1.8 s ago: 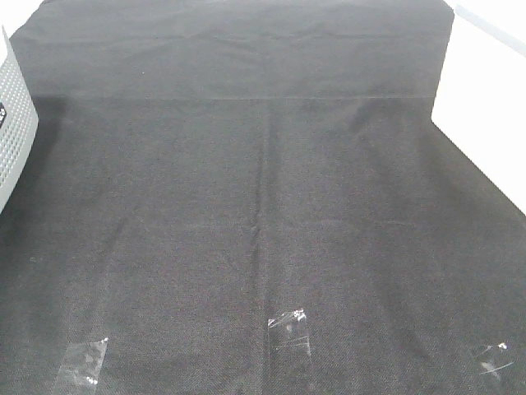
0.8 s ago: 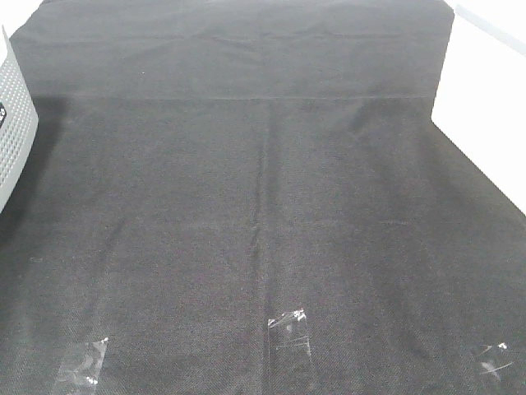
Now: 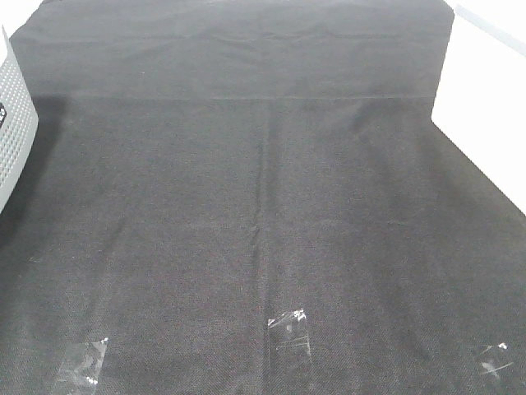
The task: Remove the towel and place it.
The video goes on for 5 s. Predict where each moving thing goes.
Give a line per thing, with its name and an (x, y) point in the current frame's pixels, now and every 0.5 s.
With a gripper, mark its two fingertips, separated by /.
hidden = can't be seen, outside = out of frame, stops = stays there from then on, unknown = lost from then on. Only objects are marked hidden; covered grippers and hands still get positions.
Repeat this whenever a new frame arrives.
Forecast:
blue towel: hidden hidden hidden hidden (26, 53) (47, 55) (79, 60) (103, 71) (105, 73) (107, 76) (108, 78)
right gripper: outside outside outside outside (483, 200)/(495, 181) (431, 162)/(447, 129) (327, 115)/(346, 65) (195, 116)/(212, 65) (172, 118)/(195, 69) (172, 97)/(196, 50) (174, 121)/(190, 76)

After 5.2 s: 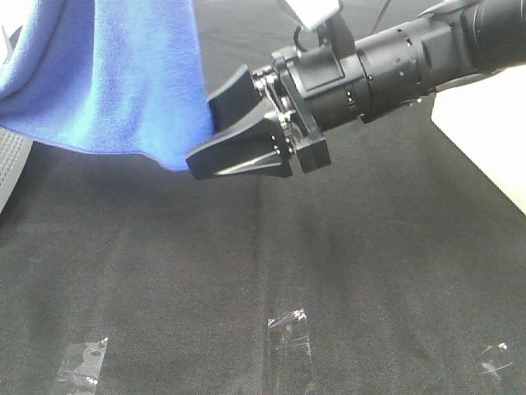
blue towel: (109, 79) (105, 78) (97, 76) (118, 73) (152, 77) (198, 81) (232, 74) (229, 75) (226, 73) (235, 67) (244, 60)
right gripper: (190, 166)/(197, 121) (189, 139)/(195, 124) (184, 112)/(188, 102) (216, 107)/(216, 99) (248, 95)/(245, 87) outside outside outside outside outside outside

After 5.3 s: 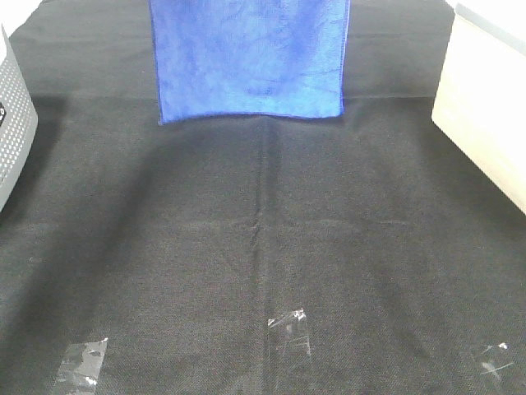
blue towel: (249, 57) (239, 60) (236, 62) (242, 64) (234, 67) (219, 73) (219, 87) (236, 184) (239, 257) (236, 290) (235, 286)
right gripper: outside outside outside outside outside outside (449, 39)/(446, 31) (467, 188)/(467, 178) (483, 324)/(484, 317) outside outside

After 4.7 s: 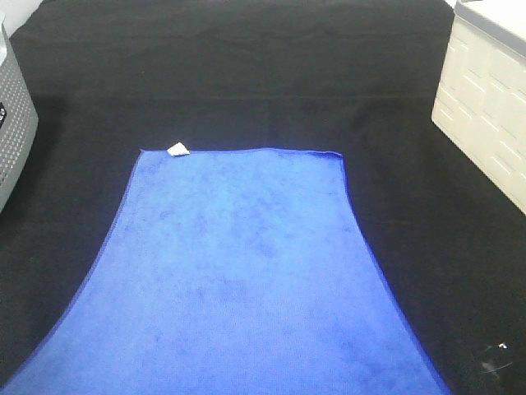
left gripper: outside outside outside outside outside outside outside outside (72, 340)/(85, 331) (72, 286)/(96, 281) (72, 224)/(109, 223)
right gripper: outside outside outside outside outside outside outside outside (378, 286)/(421, 280) (372, 245)/(416, 243) (365, 198)/(410, 201)

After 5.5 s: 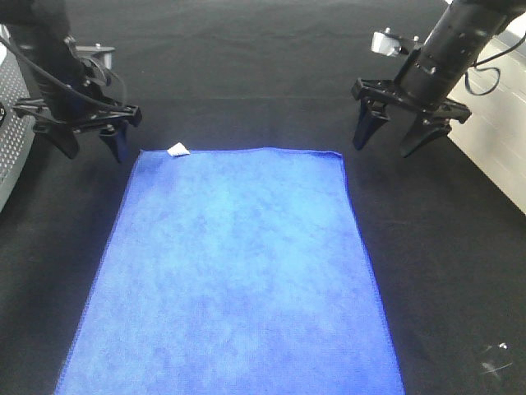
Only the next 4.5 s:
left gripper: (72, 157)/(122, 161) (82, 162)/(128, 164) (90, 166)/(134, 168) (98, 167)/(141, 166) (109, 164)/(150, 162) (114, 164)/(154, 161) (122, 164)/(163, 163) (143, 164)/(186, 167) (152, 164)/(187, 168) (170, 167)/(181, 169)
right gripper: (358, 148)/(404, 156) (351, 158)/(395, 165) (345, 167)/(387, 173) (342, 162)/(383, 168) (337, 158)/(376, 166) (328, 154)/(365, 165) (316, 155)/(353, 164) (292, 160)/(331, 163) (296, 162)/(329, 163) (306, 168)/(316, 166)

